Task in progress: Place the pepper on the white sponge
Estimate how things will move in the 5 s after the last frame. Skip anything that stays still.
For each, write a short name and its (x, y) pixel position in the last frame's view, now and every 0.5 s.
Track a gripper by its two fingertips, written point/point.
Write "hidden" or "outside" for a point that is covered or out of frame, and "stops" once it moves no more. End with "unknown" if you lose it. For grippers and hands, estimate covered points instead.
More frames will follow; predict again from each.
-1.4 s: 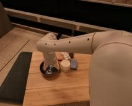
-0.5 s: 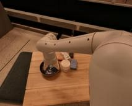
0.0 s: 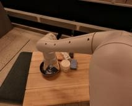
robot's right gripper: (46, 70)/(59, 69) (46, 70)/(59, 69) (44, 68)/(56, 66) (41, 58)/(53, 55) (43, 56)/(54, 54) (55, 53)/(65, 53) (57, 52)/(67, 52) (58, 51)/(68, 53) (54, 52)/(64, 54) (53, 53)/(63, 54) (50, 57)/(59, 58)

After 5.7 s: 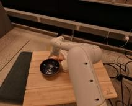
robot's right gripper: (49, 58)/(58, 59) (51, 58)/(60, 59) (53, 58)/(62, 59) (53, 57)/(63, 58) (49, 54)/(58, 55) (47, 62)/(55, 59) (49, 65)/(55, 60) (53, 63)/(60, 58) (53, 62)/(60, 58) (59, 62)/(65, 57) (59, 63)/(63, 58)

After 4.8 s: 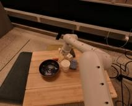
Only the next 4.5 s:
red pepper: (58, 59) (58, 59) (58, 59) (59, 59) (59, 59) (62, 57) (68, 59) (73, 63) (74, 64) (76, 63)
robot's right gripper: (59, 62)/(64, 57) (59, 63)/(64, 59) (59, 63)/(62, 60) (61, 61)/(61, 61) (62, 60)/(62, 59) (65, 58)/(65, 57) (71, 62)/(71, 61) (75, 65)/(75, 65) (75, 66)/(76, 66) (76, 66)/(81, 65)

